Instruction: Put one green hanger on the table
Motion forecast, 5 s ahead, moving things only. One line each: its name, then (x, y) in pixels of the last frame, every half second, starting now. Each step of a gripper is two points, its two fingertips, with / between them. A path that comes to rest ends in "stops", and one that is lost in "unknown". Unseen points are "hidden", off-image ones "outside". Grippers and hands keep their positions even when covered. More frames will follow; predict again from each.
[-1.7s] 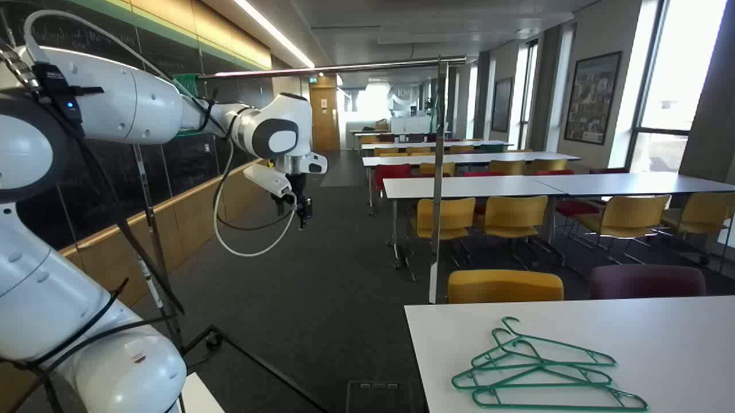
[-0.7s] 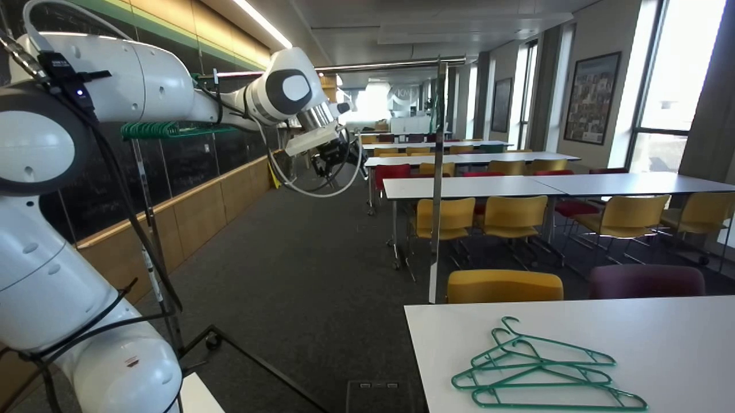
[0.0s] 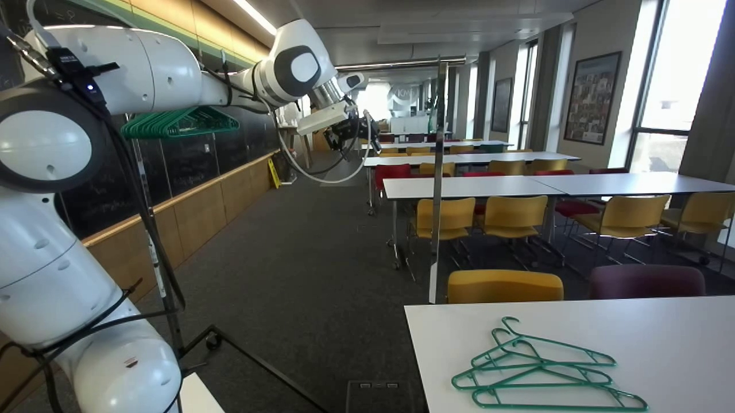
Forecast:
green plastic hanger: (435, 102) (435, 102) (435, 102) (435, 102) (435, 102) (436, 102) (434, 98) (429, 94) (423, 96) (420, 111) (413, 133)
gripper: (379, 152)/(353, 160) (385, 137)/(360, 146) (428, 121)/(403, 130) (432, 123)/(407, 125) (425, 119)/(399, 117) (420, 123)/(404, 121) (417, 123)/(415, 123) (412, 104)/(410, 104) (408, 108)/(405, 109) (409, 118)/(407, 119) (404, 132)/(402, 133)

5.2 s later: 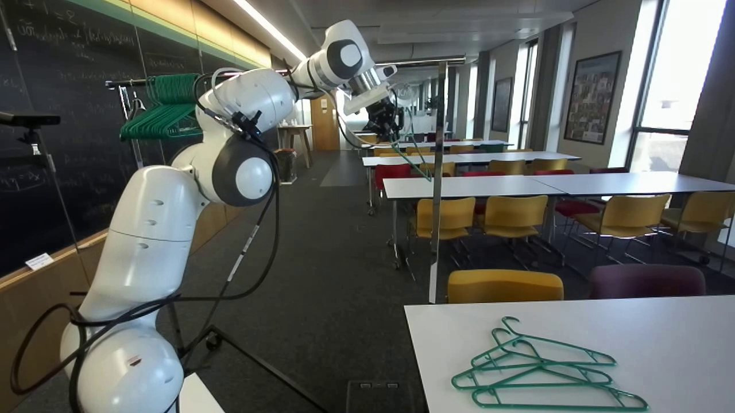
green plastic hanger: (409, 142) (400, 170) (392, 197) (386, 227) (423, 259) (508, 276) (549, 249) (574, 221) (571, 219) (553, 249) (535, 298)
gripper: (400, 143)/(398, 144) (399, 161)/(397, 162) (399, 164)/(397, 165) (365, 201)/(362, 201) (403, 223)/(399, 224) (481, 239)/(478, 241) (519, 223)/(518, 226) (534, 211)/(534, 214) (533, 214)/(533, 217) (523, 235)/(523, 238) (508, 292)/(507, 295)

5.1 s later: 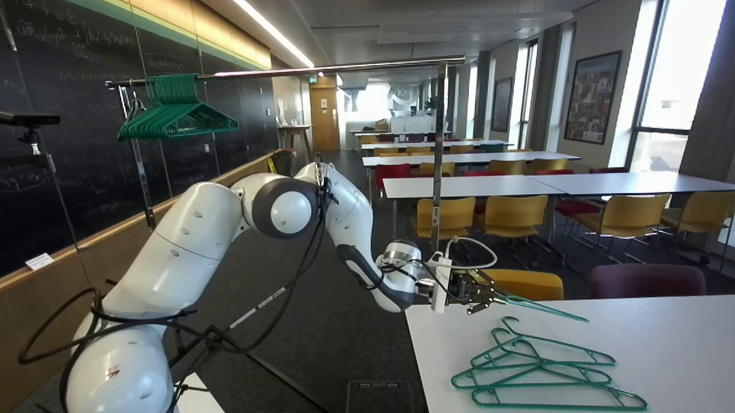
green plastic hanger: (533, 305) (541, 332) (544, 340) stops
gripper: (508, 296)/(507, 299) (512, 325)/(512, 328) (511, 342)/(509, 347) (501, 335)/(491, 356) (500, 328)/(478, 351) (474, 343)/(447, 360) (444, 340)/(419, 354) (439, 335)/(415, 350) (389, 321)/(365, 328) (381, 307)/(355, 312) (372, 314)/(344, 320)

